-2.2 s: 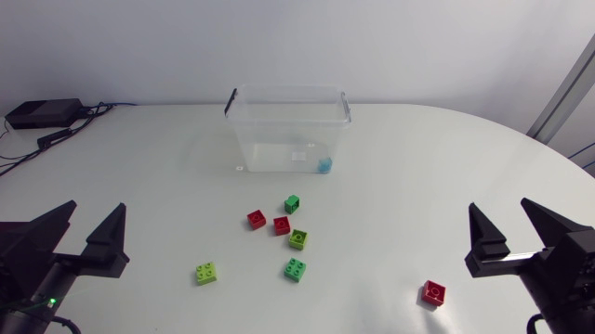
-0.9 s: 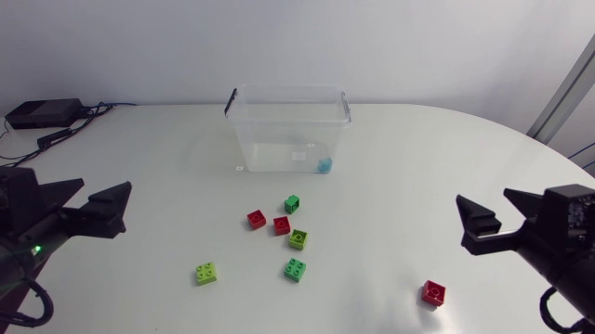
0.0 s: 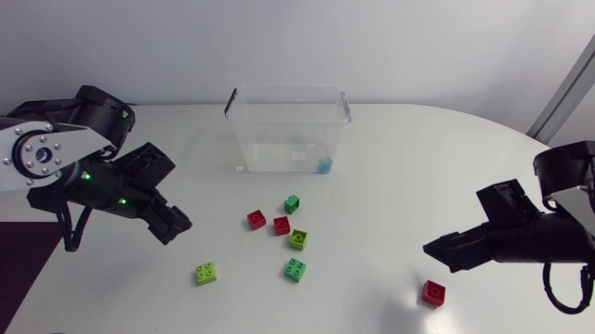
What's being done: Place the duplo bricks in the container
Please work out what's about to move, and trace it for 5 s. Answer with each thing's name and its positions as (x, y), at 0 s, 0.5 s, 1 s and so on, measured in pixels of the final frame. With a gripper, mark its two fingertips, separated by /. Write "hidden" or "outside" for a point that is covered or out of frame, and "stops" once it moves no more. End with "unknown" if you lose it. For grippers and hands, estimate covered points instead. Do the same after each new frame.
red duplo brick: (433, 293) (433, 293) (432, 294) (427, 284) (407, 236) (386, 187) (363, 142) (337, 103) (321, 127) (306, 144) (297, 147)
lime duplo brick: (205, 273) (205, 273) (205, 273) (206, 272) (206, 270) (207, 267) (208, 248) (210, 203) (216, 149) (220, 116) hidden
robot's left gripper: (166, 209)/(191, 235) (171, 212)/(191, 242) (177, 225)/(192, 256) (186, 257)/(192, 294) (196, 266)/(200, 302) (209, 270)/(212, 289) (208, 254)/(210, 267) (212, 206)/(217, 218) (211, 151)/(218, 161) (234, 99)/(244, 105) (256, 101)/(265, 106)
robot's right gripper: (421, 251)/(455, 241) (437, 290)/(459, 259) (429, 318)/(443, 283) (435, 306)/(440, 293) (416, 260)/(423, 247) (396, 205)/(405, 195) (357, 149)/(367, 141) (336, 114)/(346, 107) (323, 111)/(334, 104) (321, 111)/(348, 95) (315, 178)/(341, 151)

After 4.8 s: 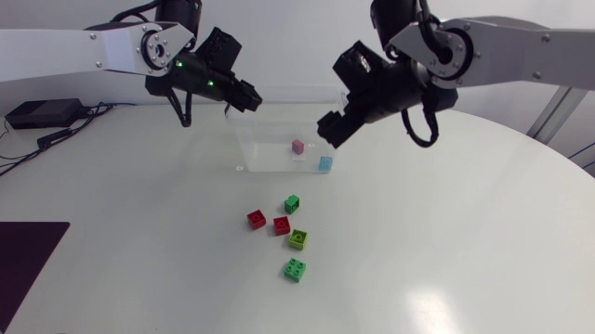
lime duplo brick: hidden (261, 103) (261, 129) (260, 155) (260, 161) stops
green duplo brick: (292, 204) (292, 204) hidden hidden hidden hidden (295, 199) (314, 162) (319, 130) (326, 102) (325, 106)
red duplo brick: (256, 219) (256, 219) (256, 219) (256, 219) (256, 219) (256, 219) (256, 219) (256, 219) (256, 219) (256, 213) (247, 188)
robot's left gripper: (252, 101)/(261, 107) (259, 100)/(268, 105) (250, 91)/(274, 103) (224, 57)/(256, 73) (212, 128)/(237, 156) (214, 167)/(234, 198) (225, 194)/(241, 227) (241, 215)/(254, 245) (248, 214)/(262, 242) (257, 222)/(262, 235) (250, 188)/(256, 200)
robot's right gripper: (318, 136)/(347, 113) (309, 205)/(333, 176) (296, 223)/(317, 196) (287, 213)/(308, 190) (288, 213)/(307, 193) (289, 206)/(299, 196) (296, 209)/(304, 201) (316, 157)/(326, 149) (318, 127)/(330, 121) (322, 103)/(334, 98) (327, 99)/(338, 95)

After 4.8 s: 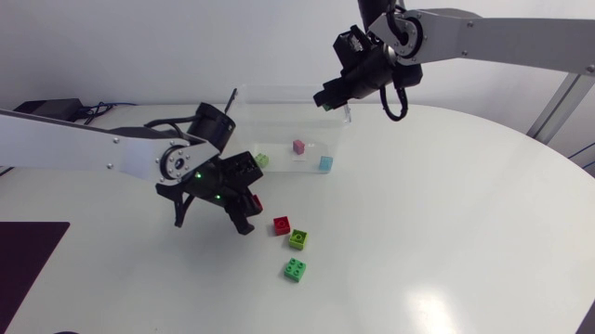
green duplo brick: (327, 104) (322, 109) (319, 143) (317, 148) hidden hidden hidden hidden (316, 149) stops
red duplo brick: (254, 204) (238, 164) (240, 100) (258, 91) (266, 105) (267, 134) (268, 141) (268, 141) (268, 141) (268, 141) hidden
lime duplo brick: (297, 239) (297, 239) (297, 239) (297, 239) (297, 239) (297, 239) hidden (301, 240) (319, 209) (336, 162) (338, 133)
blue duplo brick: (325, 163) (325, 163) (312, 164) (312, 164) (312, 164) (312, 164) hidden hidden (312, 164) stops
robot's left gripper: (253, 207)/(258, 219) (238, 167)/(245, 179) (239, 106)/(249, 115) (259, 95)/(268, 102) (262, 99)/(272, 104) (250, 89)/(275, 103) (227, 78)/(255, 102) (219, 131)/(241, 160) (251, 180)/(265, 214) (266, 211)/(276, 245) (276, 213)/(285, 246)
robot's right gripper: (327, 103)/(339, 98) (321, 108)/(334, 103) (320, 103)/(348, 92) (317, 164)/(345, 147) (305, 221)/(329, 196) (296, 246)/(315, 220) (291, 246)/(306, 220) (297, 248)/(306, 232) (321, 215)/(328, 205) (341, 166)/(350, 158) (338, 135)/(347, 128)

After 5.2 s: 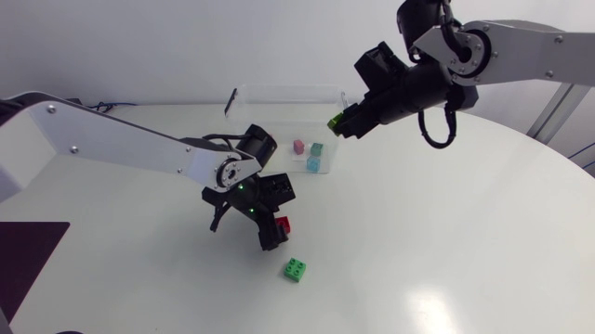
lime duplo brick: (337, 124) (330, 111) (326, 116) (324, 153) (324, 152) (324, 152) hidden (324, 152) stops
red duplo brick: (282, 225) (279, 215) (269, 177) (253, 120) (268, 90) (279, 110) (288, 147) stops
green duplo brick: (295, 269) (295, 269) (295, 269) (295, 269) (295, 269) (295, 269) (295, 269) (295, 269) hidden hidden (324, 164)
robot's left gripper: (276, 216)/(285, 248) (280, 226)/(283, 237) (265, 188)/(270, 200) (250, 125)/(257, 136) (264, 96)/(273, 104) (263, 89)/(282, 104) (237, 83)/(264, 102) (218, 89)/(247, 111) (197, 97)/(227, 122) (167, 108)/(200, 133) (141, 116)/(178, 144)
robot's right gripper: (336, 131)/(346, 125) (328, 116)/(338, 112) (322, 109)/(333, 105) (319, 117)/(342, 107) (325, 173)/(349, 154) (308, 235)/(327, 208) (297, 268)/(315, 238) (295, 283)/(312, 253) (294, 282)/(307, 260) (300, 263)/(307, 251) (326, 172)/(337, 164)

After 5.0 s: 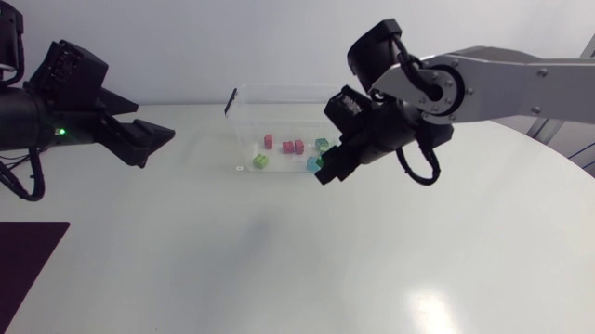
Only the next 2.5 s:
green duplo brick: (324, 164) (319, 143) (314, 122) (312, 129) (310, 136) (308, 142)
robot's left gripper: (141, 116)/(178, 144) (111, 139)/(154, 169) (85, 155)/(135, 183) (51, 158)/(110, 186) (50, 172)/(110, 198) (39, 172)/(103, 199)
robot's right gripper: (326, 172)/(337, 164) (323, 110)/(335, 104) (309, 113)/(333, 100) (346, 87)/(386, 69) (419, 89)/(472, 72) (474, 104)/(541, 87)

